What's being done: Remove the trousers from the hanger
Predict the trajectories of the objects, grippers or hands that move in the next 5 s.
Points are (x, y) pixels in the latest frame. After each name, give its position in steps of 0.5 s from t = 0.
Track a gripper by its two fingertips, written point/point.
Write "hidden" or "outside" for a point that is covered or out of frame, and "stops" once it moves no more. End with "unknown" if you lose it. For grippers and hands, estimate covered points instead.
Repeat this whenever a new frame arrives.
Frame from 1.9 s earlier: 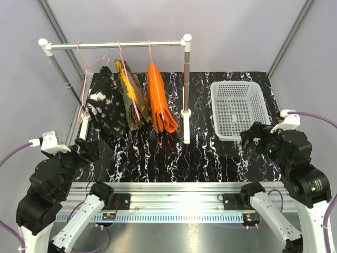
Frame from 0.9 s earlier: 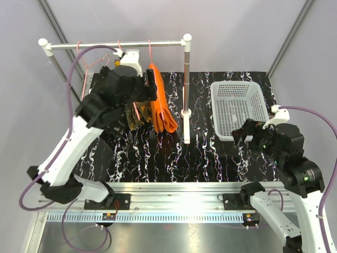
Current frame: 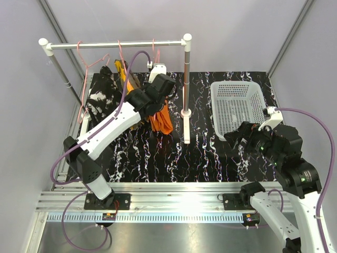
orange trousers: (161, 104) (162, 109) (158, 99) (156, 121) (169, 128) (167, 124) (169, 122) (172, 116) (173, 111) (173, 106) (176, 105)
pink wire hanger: (156, 83) (155, 79) (151, 69) (150, 90) (157, 101) (157, 101) (159, 99) (161, 96) (162, 92) (162, 90) (165, 91)
robot's left gripper: (155, 97)/(155, 97) (153, 91)/(153, 91) (152, 85)/(152, 85) (152, 107)/(152, 107) (164, 116)/(164, 116) (166, 115)/(166, 115) (169, 115)/(169, 115) (170, 113)/(170, 113) (170, 111)/(170, 111) (171, 110)/(171, 110) (173, 111)/(173, 111)
robot's right gripper: (225, 135)/(243, 135) (225, 132)/(242, 132) (215, 122)/(230, 118) (178, 139)/(191, 125) (163, 142)/(178, 128) (170, 132)/(184, 122) (164, 134)/(175, 124) (168, 129)/(180, 118) (171, 126)/(185, 115) (170, 117)/(178, 112) (175, 109)/(175, 109)

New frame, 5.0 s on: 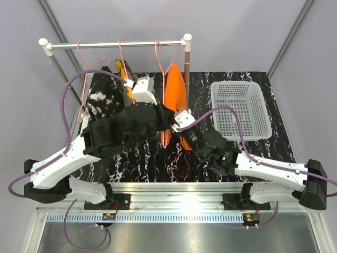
orange trousers: (176, 105) (183, 112) (196, 96) (247, 98) (261, 107) (245, 105) (238, 108) (238, 111) stops
pink wire hanger: (165, 91) (163, 108) (162, 118) (162, 119) (158, 119) (155, 120) (154, 118) (154, 105) (159, 96) (160, 76) (166, 70)
robot's left gripper: (173, 111)/(173, 111) (167, 128)/(167, 128) (166, 137)/(166, 137) (163, 139)/(163, 139) (158, 140)/(158, 140) (155, 141)/(155, 141) (152, 138)/(152, 138) (154, 127)/(154, 127) (156, 118)/(156, 118) (157, 95)/(157, 95) (165, 86)/(165, 86)
robot's right gripper: (175, 109)/(175, 109) (193, 89)/(193, 89) (222, 61)/(222, 61) (274, 64)/(274, 64) (265, 86)/(265, 86) (237, 86)/(241, 84) (230, 84)/(249, 85) (222, 111)/(238, 112) (229, 96)/(248, 98) (223, 107)/(241, 108) (220, 119)/(235, 118)

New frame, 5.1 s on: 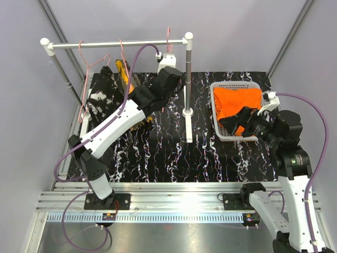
olive and yellow camouflage trousers: (133, 98) (133, 98) (133, 98) (133, 98) (133, 98) (136, 100) (141, 106) (141, 101) (140, 94) (143, 102) (143, 117)
pink wire hanger: (167, 70) (173, 74) (173, 73) (173, 73) (171, 73) (171, 75) (176, 76) (174, 76) (178, 75) stops
pink wire hanger: (129, 81) (129, 81) (129, 81) (129, 81) (129, 81) (128, 80) (130, 77) (129, 73) (127, 69) (125, 78) (125, 96)
robot's left gripper: (165, 87)/(165, 87) (165, 88)/(176, 89) (140, 83)/(162, 82) (122, 96)/(143, 93) (131, 97)/(132, 97) (131, 97)/(131, 97) (131, 90)/(131, 90) (130, 86)/(130, 86) (132, 82)/(132, 82) (129, 97)/(129, 97) (129, 112)/(129, 112)
robot's right gripper: (220, 120)/(235, 119) (221, 124)/(236, 123) (225, 122)/(242, 123) (223, 124)/(238, 124) (221, 125)/(235, 124) (220, 124)/(234, 124) (222, 123)/(236, 122) (220, 116)/(233, 115) (202, 108)/(215, 101) (173, 125)/(188, 111) (143, 134)/(161, 121)

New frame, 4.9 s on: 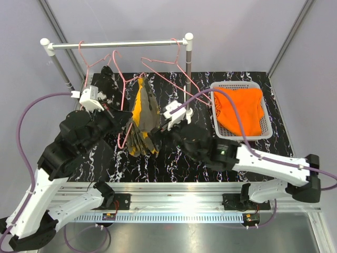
olive and yellow camouflage trousers: (144, 119) (141, 109) (134, 106) (130, 106) (133, 102) (134, 100) (141, 99) (145, 112) (148, 92) (179, 76) (244, 74)
pink wire hanger: (127, 97) (119, 92) (113, 90) (109, 90) (108, 88) (110, 85) (116, 85) (120, 102) (122, 108) (130, 123) (131, 124)
robot's left gripper: (131, 112)/(131, 112) (126, 109)/(126, 109) (121, 106)/(121, 106) (118, 106)/(118, 106) (117, 105)/(117, 105) (120, 103)/(120, 103) (125, 104)/(125, 104) (126, 120)/(126, 120) (132, 128)/(132, 128) (133, 138)/(133, 138) (133, 139)/(133, 139)
robot's right gripper: (149, 133)/(166, 119) (134, 128)/(154, 118) (129, 119)/(149, 112) (121, 125)/(141, 115) (128, 112)/(147, 104) (127, 105)/(140, 94) (135, 97)/(136, 95) (145, 88)/(146, 87) (149, 56)/(150, 54) (191, 28)/(193, 27) (278, 32)/(281, 31)

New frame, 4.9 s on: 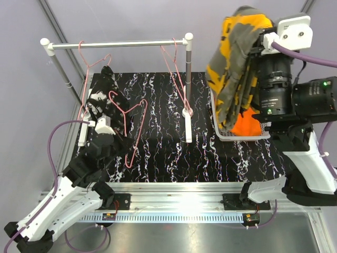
olive and yellow camouflage trousers: (239, 66) (260, 95) (271, 109) (251, 107) (243, 109) (241, 111) stops
pink wire hanger: (131, 124) (132, 122) (136, 121) (134, 117) (130, 115) (124, 111) (116, 95) (128, 85) (143, 78) (164, 76) (169, 76)
robot's left gripper: (133, 140)/(133, 140) (133, 135)/(133, 135) (136, 137)/(136, 137) (134, 136)/(134, 136) (128, 136)/(128, 136) (125, 131)/(125, 131) (116, 116)/(116, 116) (125, 108)/(125, 108) (142, 93)/(142, 93) (159, 92)/(159, 92) (167, 93)/(169, 93)
robot's right gripper: (266, 20)/(269, 19) (283, 77)/(285, 77) (291, 90)/(293, 90) (250, 85)/(251, 85) (226, 85)/(241, 80) (239, 80)/(258, 83) (231, 99)/(245, 104) (244, 77)/(262, 84) (227, 104)/(240, 106) (228, 121)/(240, 121) (228, 126)/(240, 126)

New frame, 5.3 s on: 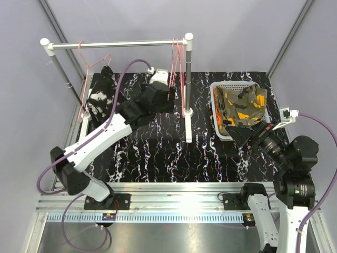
black and white patterned trousers: (107, 104) (107, 104) (108, 104) (109, 104) (108, 103) (108, 102) (118, 101) (124, 93) (133, 89) (143, 106) (151, 116)
pink wire hanger: (91, 79) (91, 79) (91, 79) (90, 80) (88, 81) (88, 81) (100, 75) (106, 69) (115, 68) (122, 91) (130, 102)
robot's left gripper: (153, 100)/(169, 102) (99, 101)/(121, 96) (69, 113)/(87, 103) (90, 107)/(94, 106) (91, 103)/(94, 102) (95, 101)/(95, 101) (105, 91)/(105, 91) (112, 90)/(112, 90) (122, 87)/(122, 87) (132, 115)/(132, 115) (138, 121)/(138, 121)
robot's right gripper: (228, 126)/(239, 125) (231, 127)/(246, 125) (228, 127)/(242, 125) (227, 127)/(240, 126) (226, 127)/(239, 126) (226, 127)/(239, 125) (226, 127)/(239, 125) (227, 116)/(241, 113) (209, 109)/(223, 100) (173, 135)/(187, 118) (149, 138)/(167, 124)

